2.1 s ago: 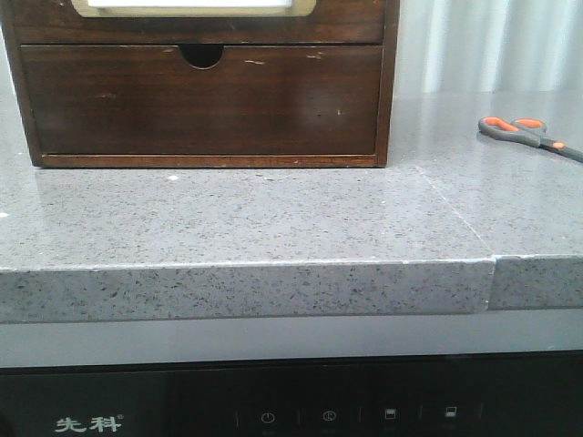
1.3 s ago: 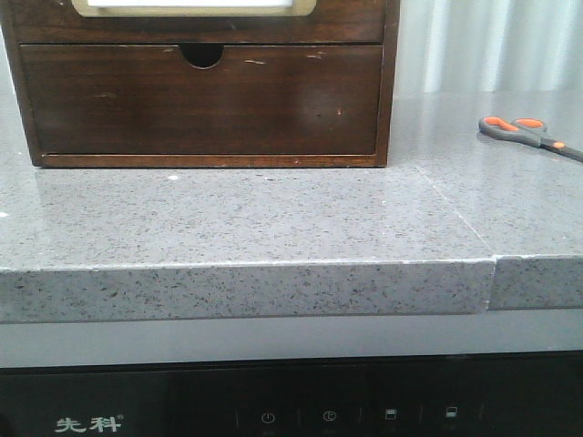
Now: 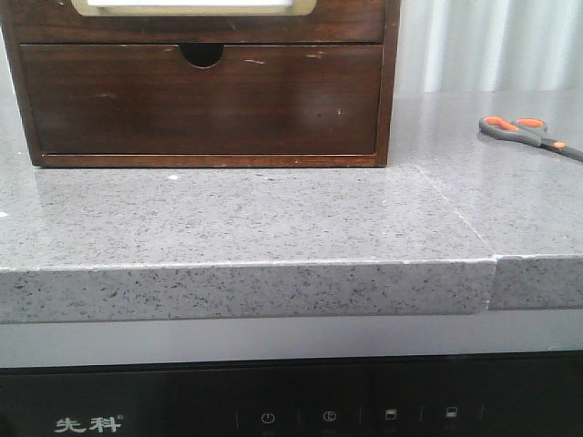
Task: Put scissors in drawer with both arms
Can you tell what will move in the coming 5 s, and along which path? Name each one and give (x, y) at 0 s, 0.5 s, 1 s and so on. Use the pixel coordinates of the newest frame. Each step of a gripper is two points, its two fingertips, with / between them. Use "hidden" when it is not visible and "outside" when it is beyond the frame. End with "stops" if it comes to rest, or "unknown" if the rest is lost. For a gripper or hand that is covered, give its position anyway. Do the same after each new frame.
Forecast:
wooden drawer with white handle: (198, 15) (198, 15) (198, 15) (198, 15) (198, 15) (198, 15) (198, 15) (198, 15) (197, 21) (196, 28) (194, 26)
left gripper: outside outside outside outside outside (93, 68)/(91, 0) (132, 65)/(129, 0) (142, 24)/(139, 0) (111, 34)/(109, 0) (80, 44)/(77, 0) (76, 81)/(71, 0)

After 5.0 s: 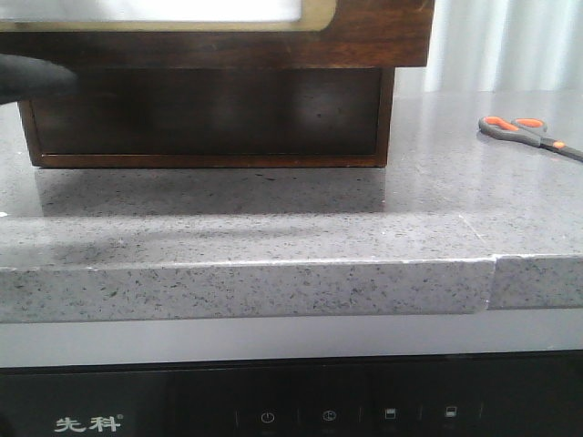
left gripper: (77, 82)/(71, 0) (7, 36)/(0, 0) outside outside outside outside outside outside outside outside outside
right gripper: outside outside outside outside outside outside (566, 126)/(581, 119) (551, 139)/(581, 132) (537, 154)/(576, 148) (548, 154)/(571, 150) (557, 155)/(570, 152)

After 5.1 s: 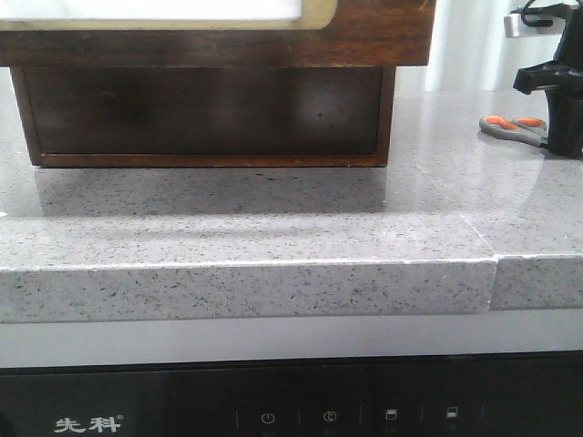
grey and orange scissors: (535, 137) (537, 95) hidden hidden hidden hidden hidden hidden hidden hidden hidden
right gripper: (559, 155)/(569, 152) (562, 112)/(572, 110) outside outside outside outside outside outside outside outside outside

